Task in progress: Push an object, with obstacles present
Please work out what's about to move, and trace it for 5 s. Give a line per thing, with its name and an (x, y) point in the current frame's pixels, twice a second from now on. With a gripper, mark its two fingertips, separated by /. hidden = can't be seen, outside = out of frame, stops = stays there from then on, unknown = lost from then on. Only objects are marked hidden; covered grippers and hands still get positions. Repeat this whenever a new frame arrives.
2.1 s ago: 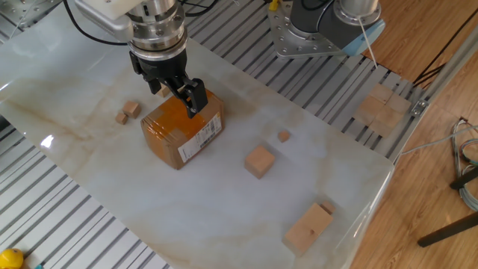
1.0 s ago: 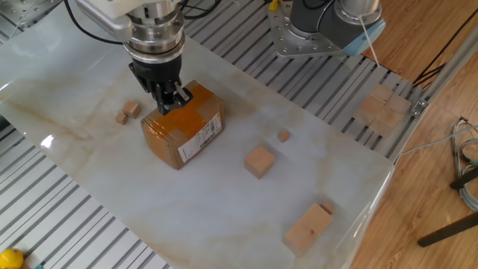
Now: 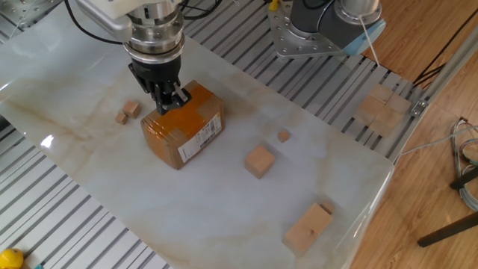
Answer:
gripper: (163, 110)/(163, 109) (163, 110)/(163, 109) (164, 111)/(164, 110) (165, 113)/(164, 112) (160, 126)/(160, 125) (152, 116)/(151, 116) (151, 112)/(151, 111) (134, 91)/(134, 91) (125, 90)/(124, 90) (105, 81)/(105, 80) (95, 74)/(94, 74)

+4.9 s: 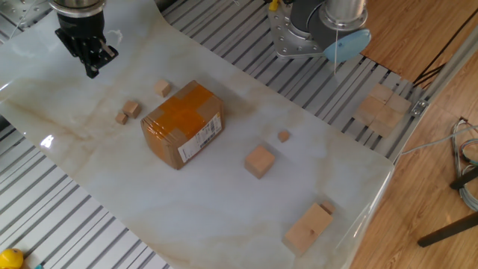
gripper: (95, 76)/(94, 76) (100, 72)/(99, 71) (103, 80)/(102, 80) (105, 82)/(105, 81) (104, 88)/(103, 88) (105, 95)/(105, 95) (107, 102)/(107, 102) (114, 108)/(113, 107) (121, 108)/(120, 108) stops

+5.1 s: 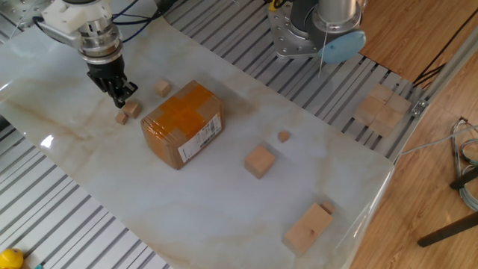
small wooden cube: (132, 109) (136, 112) (143, 117) stops
gripper: (122, 107)/(121, 107) (128, 109)/(127, 109) (134, 114)/(134, 114) (137, 117)/(137, 117) (133, 113)/(132, 113) (135, 108)/(134, 108) (135, 104)/(134, 104) (140, 104)/(139, 104) (144, 105)/(144, 105) (149, 107)/(149, 106) (150, 109)/(150, 109)

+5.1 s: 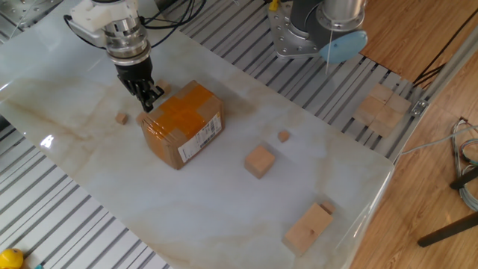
small wooden cube: (145, 120) (142, 124) (138, 129) stops
gripper: (150, 111)/(149, 110) (147, 113)/(146, 113) (143, 119)/(142, 119) (143, 120)/(142, 119) (144, 116)/(144, 116) (145, 116)/(145, 116) (141, 122)/(140, 121) (140, 120)/(139, 120) (139, 119)/(139, 119) (141, 119)/(141, 119) (143, 119)/(143, 119)

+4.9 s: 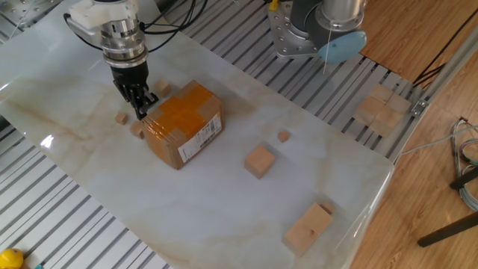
small wooden cube: (138, 129) (138, 129) (135, 135) (131, 143) (127, 149) stops
gripper: (143, 119)/(143, 119) (144, 121)/(144, 121) (141, 126)/(141, 126) (135, 133)/(135, 133) (129, 139)/(128, 139) (123, 147)/(122, 147) (120, 149)/(119, 149) (119, 144)/(118, 144) (119, 143)/(119, 142) (121, 138)/(121, 138) (122, 136)/(122, 136)

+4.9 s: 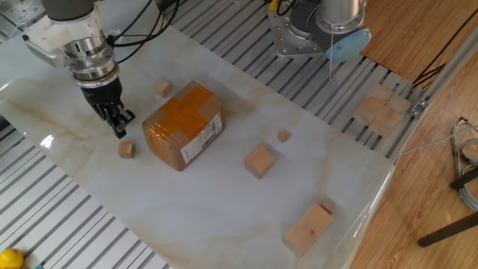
small wooden cube: (127, 149) (127, 149) (127, 149) (127, 149) (127, 151) (126, 155) (126, 160) (125, 161) (125, 161) (126, 163) (128, 169)
gripper: (122, 136)/(122, 136) (121, 136)/(121, 136) (122, 136)/(121, 135) (125, 137)/(125, 137) (127, 140)/(126, 140) (125, 145)/(125, 145) (123, 152)/(123, 152) (121, 150)/(121, 150) (123, 146)/(123, 146) (125, 151)/(124, 151) (127, 160)/(126, 160)

